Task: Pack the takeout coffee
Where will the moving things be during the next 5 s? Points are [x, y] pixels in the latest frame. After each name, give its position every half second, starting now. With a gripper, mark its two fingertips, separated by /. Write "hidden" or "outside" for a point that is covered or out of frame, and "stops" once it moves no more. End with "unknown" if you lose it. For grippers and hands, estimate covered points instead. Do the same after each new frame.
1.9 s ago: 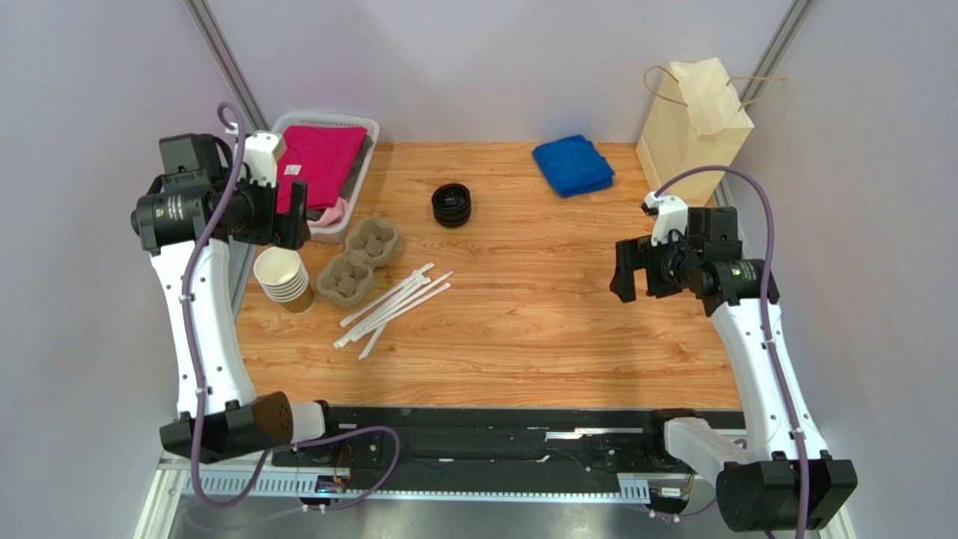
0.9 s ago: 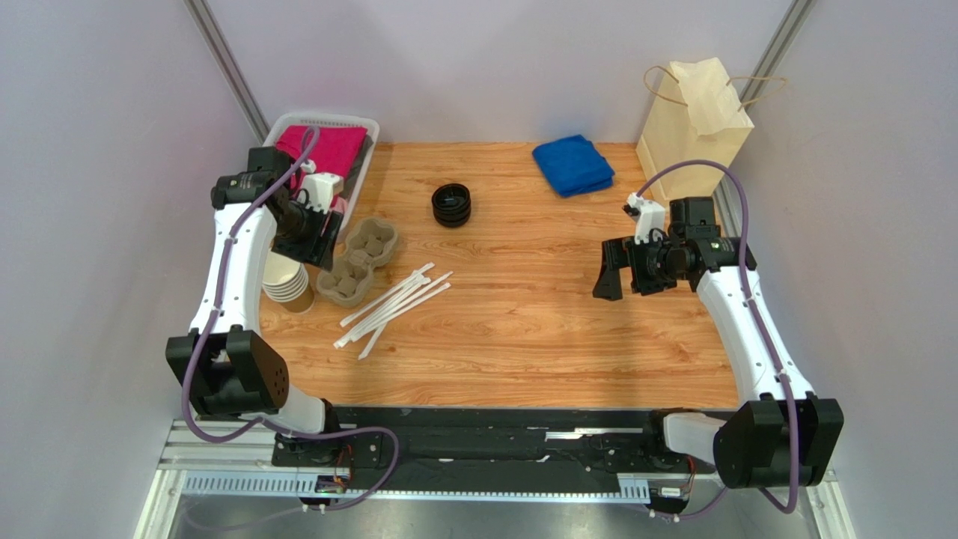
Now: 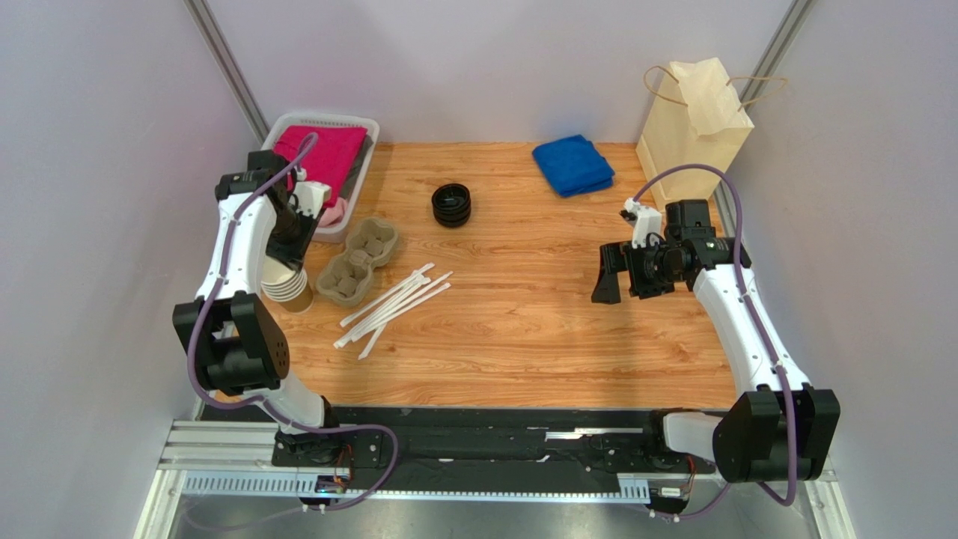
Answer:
stack of paper cups: [284, 280] [290, 284] [285, 282] [282, 296] [286, 292] [292, 308] [295, 318] [298, 324] [301, 325] stops
brown paper cup: [280, 273] [280, 273] [275, 271] [271, 286] [274, 283] [280, 299] [283, 310] [286, 316] stops
robot's left gripper: [295, 268]/[300, 270] [295, 268]/[295, 268] [279, 263]/[279, 263] [268, 270]/[268, 270] [275, 273]/[275, 273] [280, 291]/[280, 291] [282, 305]/[282, 305] [285, 311]/[285, 311] stops
robot's right gripper: [593, 299]/[629, 292] [593, 299]/[629, 292] [593, 299]/[628, 292] [589, 299]/[623, 293] [520, 280]/[547, 267] [377, 252]/[397, 256] [319, 263]/[333, 272] [305, 287]/[314, 293] [300, 289]/[308, 295] [294, 297]/[302, 302] [295, 298]/[302, 302]

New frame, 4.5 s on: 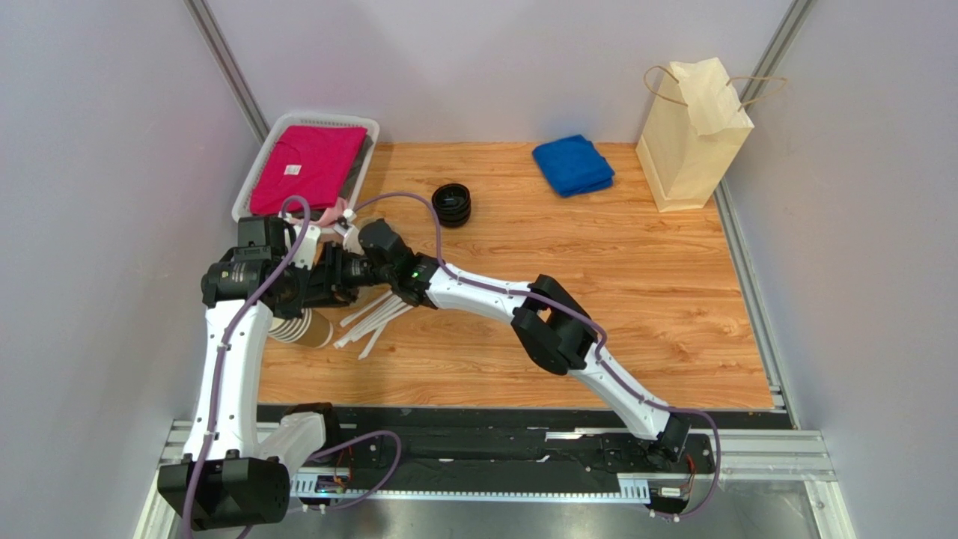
stack of paper cups: [301, 326] [299, 332] [299, 336] [298, 339] [300, 341] [306, 342] [311, 343] [313, 341] [313, 340] [313, 340] hidden
brown paper cup: [289, 319] [288, 322] [287, 325] [287, 328] [287, 329] [287, 328] [284, 330] [269, 303] [322, 260] [449, 254] [508, 278]
robot's left gripper: [291, 312]/[291, 312] [290, 312]/[290, 312] [289, 312]/[289, 312] [288, 311]/[288, 311] [285, 306]/[285, 306] [278, 293]/[278, 293] [290, 313]/[290, 313] [275, 294]/[275, 294] [299, 215]/[299, 215] [486, 259]/[486, 259] [533, 292]/[533, 292]
robot's right gripper: [293, 296]/[302, 301] [295, 298]/[302, 302] [295, 299]/[302, 303] [295, 300]/[302, 302] [298, 303]/[306, 306] [300, 304]/[312, 307] [319, 294]/[333, 296] [323, 283]/[338, 282] [405, 208]/[426, 211] [582, 205]/[609, 216] [603, 238]/[633, 248]

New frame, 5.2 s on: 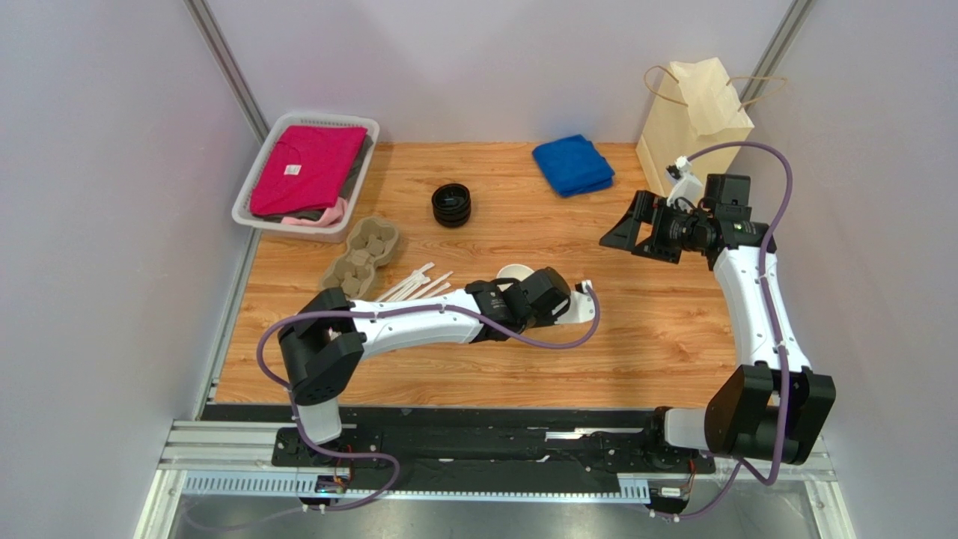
stack of paper cups: hidden hidden [313, 340] [313, 340] [315, 342] [296, 326] [279, 285] stops
robot's left gripper: [528, 301]/[528, 301] [519, 300]/[527, 331] [371, 222]/[403, 252] [269, 303]/[311, 314] [286, 346]/[311, 351] [280, 329]/[280, 329] [260, 283]/[260, 283] [248, 279]/[271, 279] [236, 153]/[279, 169] [445, 182]/[465, 200] [458, 185]/[473, 196]
robot's right gripper: [602, 241]/[633, 250] [601, 247]/[631, 255] [599, 243]/[628, 251] [591, 245]/[616, 257] [590, 246]/[615, 258] [589, 245]/[613, 258] [589, 246]/[613, 258] [589, 246]/[613, 258] [590, 241]/[614, 253] [593, 226]/[619, 237] [593, 228]/[618, 240]

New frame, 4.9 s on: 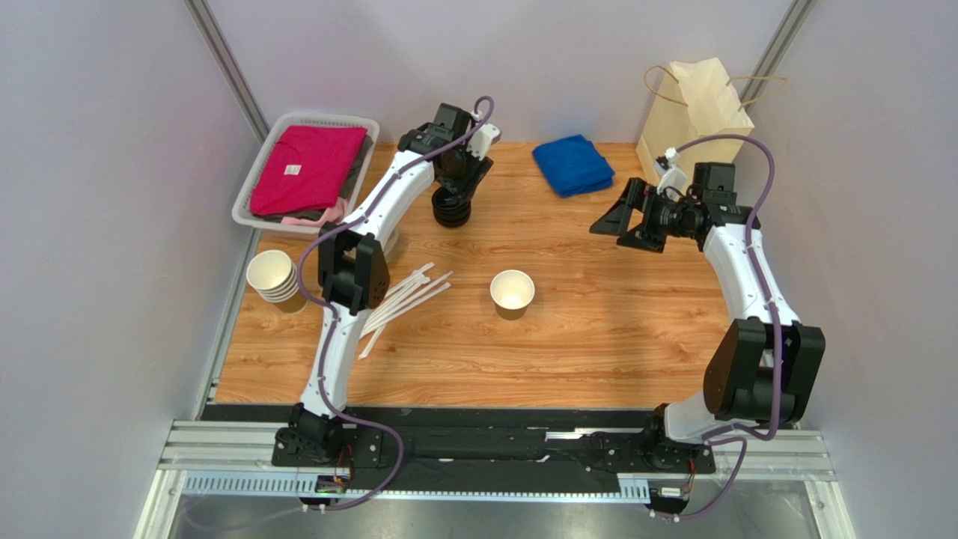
black cup lid: [451, 201] [451, 201] [451, 201] [451, 198] [455, 189] [515, 224] [533, 270] [536, 287] [536, 300] [539, 300] [548, 216]
robot's left gripper: [457, 185]/[473, 197] [463, 193]/[475, 202] [468, 203]/[469, 204] [468, 193]/[468, 193] [476, 198]/[476, 198] [522, 252]/[522, 252] [535, 279]/[535, 279] [537, 290]/[537, 290] [540, 301]/[540, 301] [521, 267]/[521, 266] [448, 201]/[464, 204]
robot's right gripper: [593, 228]/[618, 240] [592, 228]/[618, 241] [592, 228]/[617, 241] [592, 228]/[617, 240] [599, 202]/[625, 208] [594, 242]/[622, 210] [568, 305]/[584, 252] [550, 303]/[560, 253] [536, 314]/[536, 286] [537, 307]/[537, 296] [541, 221]/[547, 218]

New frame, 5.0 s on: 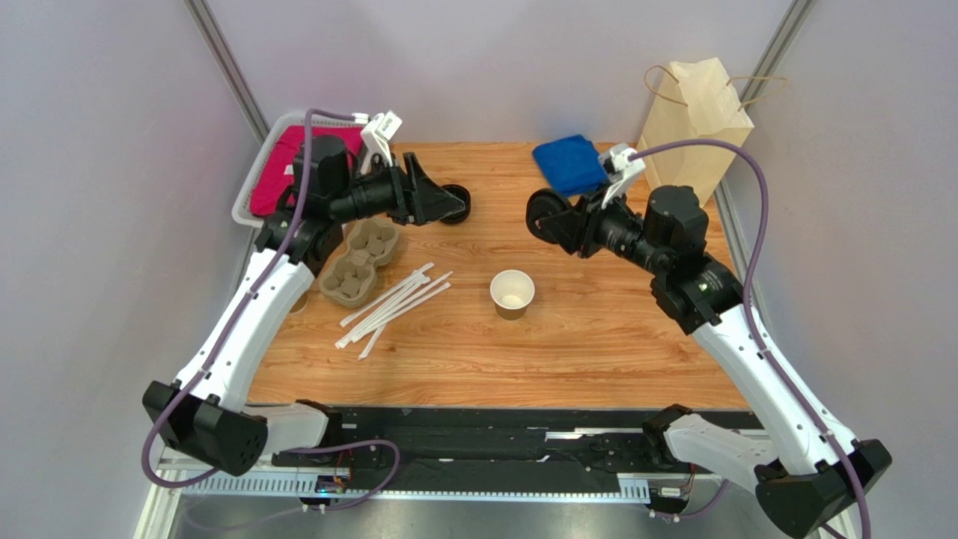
black cup lid: [548, 214] [539, 207] [534, 210] [536, 214] [539, 218] [540, 221] [533, 235] [521, 266] [514, 283] stops
robot's left gripper: [448, 201]/[464, 204] [493, 217]/[508, 217] [509, 223]/[521, 222] [516, 226]/[521, 225] [517, 229]/[523, 227] [518, 231]/[525, 229] [520, 230]/[520, 230] [499, 252]/[499, 252] [503, 266]/[503, 266] [507, 262]/[507, 262] [510, 270]/[510, 270]
robot's right gripper: [541, 221]/[547, 218] [532, 207]/[538, 209] [525, 210]/[531, 211] [525, 217]/[531, 218] [527, 222]/[533, 223] [527, 225]/[533, 227] [521, 227]/[535, 230] [558, 241]/[592, 234] [553, 301]/[580, 271] [550, 317]/[571, 283] [547, 320]/[567, 286]

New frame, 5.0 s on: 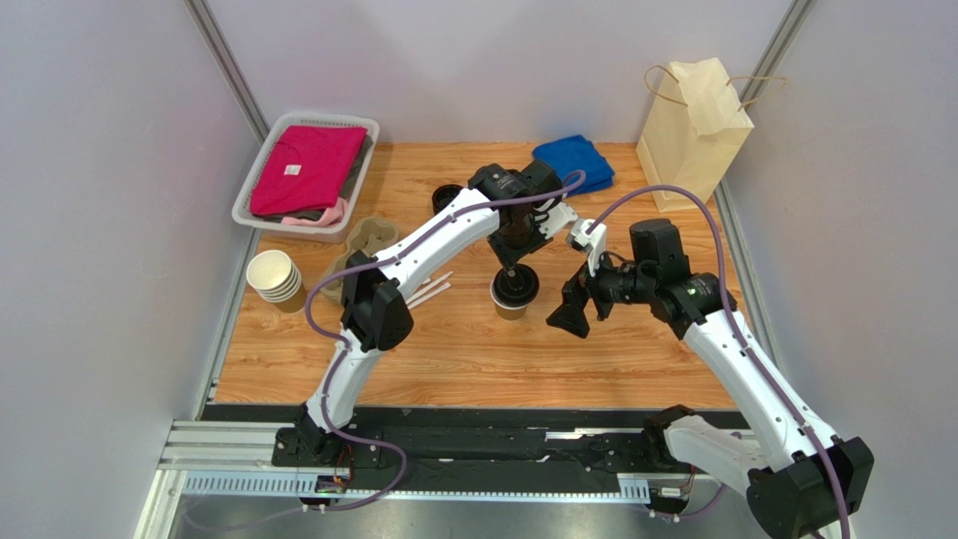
robot's left gripper: [510, 270]/[510, 270] [509, 271]/[509, 271] [506, 274]/[506, 274] [506, 274]/[506, 274] [505, 274]/[506, 274] [504, 271]/[507, 277] [502, 269]/[508, 279] [503, 263]/[509, 273] [479, 249]/[483, 253] [487, 253]/[487, 253] [489, 260]/[489, 260]
robot's right gripper: [547, 320]/[567, 286] [547, 321]/[566, 287] [546, 321]/[565, 287] [545, 322]/[564, 288] [545, 322]/[564, 288] [544, 323]/[563, 289] [544, 323]/[563, 288] [544, 323]/[562, 289] [548, 316]/[563, 292] [538, 322]/[551, 304] [532, 317]/[543, 304]

